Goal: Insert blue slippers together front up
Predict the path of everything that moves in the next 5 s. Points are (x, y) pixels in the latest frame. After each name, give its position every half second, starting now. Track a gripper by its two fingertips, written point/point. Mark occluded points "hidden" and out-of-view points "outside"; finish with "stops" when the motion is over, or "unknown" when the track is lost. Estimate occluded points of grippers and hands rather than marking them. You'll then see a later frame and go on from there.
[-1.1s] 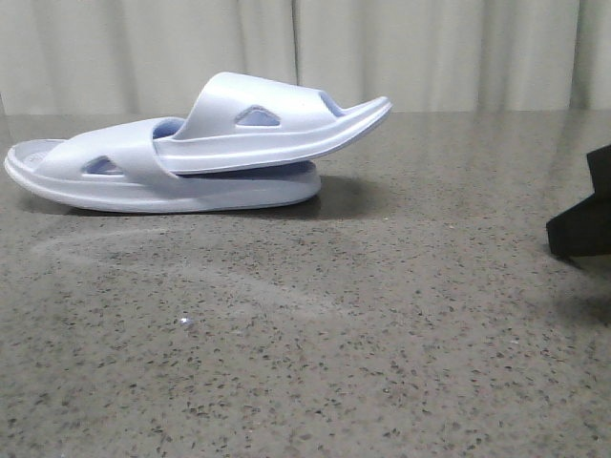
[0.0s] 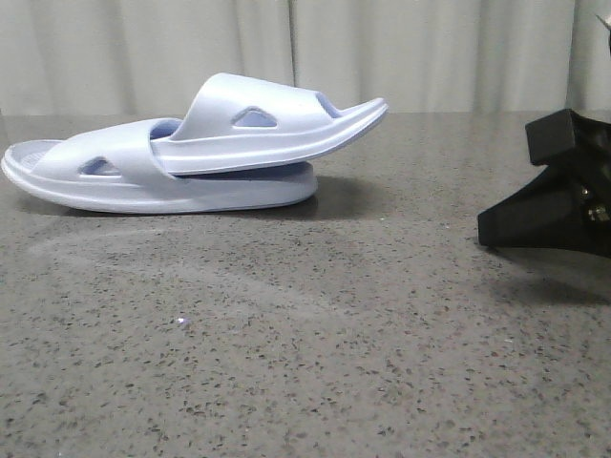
black robot gripper: (481, 232)/(480, 226) (495, 231)/(493, 225) outside outside outside outside outside outside outside outside outside

